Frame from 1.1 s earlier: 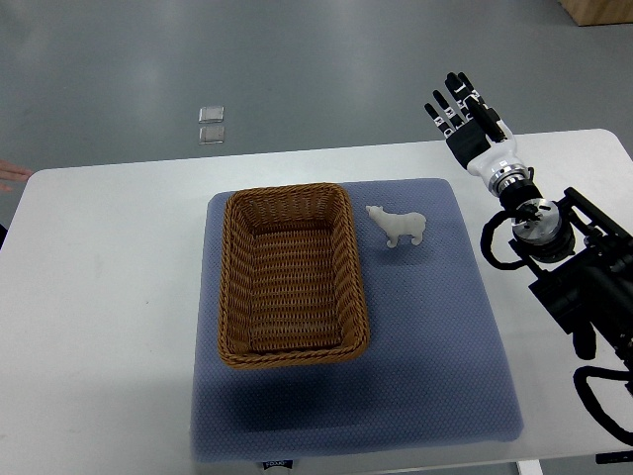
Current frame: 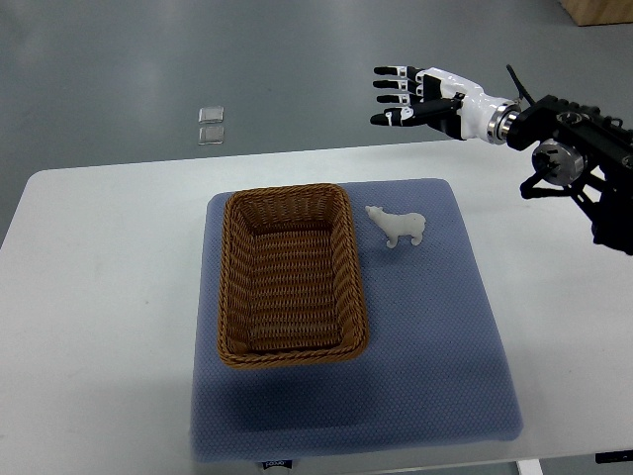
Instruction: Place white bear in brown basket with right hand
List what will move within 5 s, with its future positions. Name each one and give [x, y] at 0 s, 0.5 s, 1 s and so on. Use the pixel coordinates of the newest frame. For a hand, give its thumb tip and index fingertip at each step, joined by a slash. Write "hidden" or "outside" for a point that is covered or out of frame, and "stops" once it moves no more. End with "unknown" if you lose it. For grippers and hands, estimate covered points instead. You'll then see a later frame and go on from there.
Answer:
white toy bear: [398, 226] [398, 226] [398, 226] [398, 217] [402, 174] [405, 131] [382, 106] [292, 164] [276, 221] [285, 238] [284, 246]
black and white robot hand: [373, 120]/[376, 71] [391, 172]/[374, 124] [399, 217]/[371, 169] [392, 235]/[368, 189] [396, 192]/[376, 147] [400, 149]/[385, 105] [378, 124]/[366, 82] [289, 183]/[276, 143] [272, 238]/[260, 201] [280, 255]/[268, 216] [284, 264]/[265, 219]

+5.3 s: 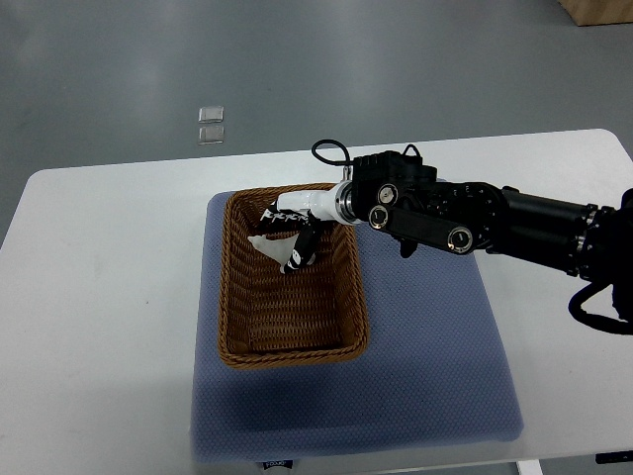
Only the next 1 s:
black and white robot hand: [286, 269]/[263, 221] [262, 181]/[244, 124] [348, 75]/[363, 40]

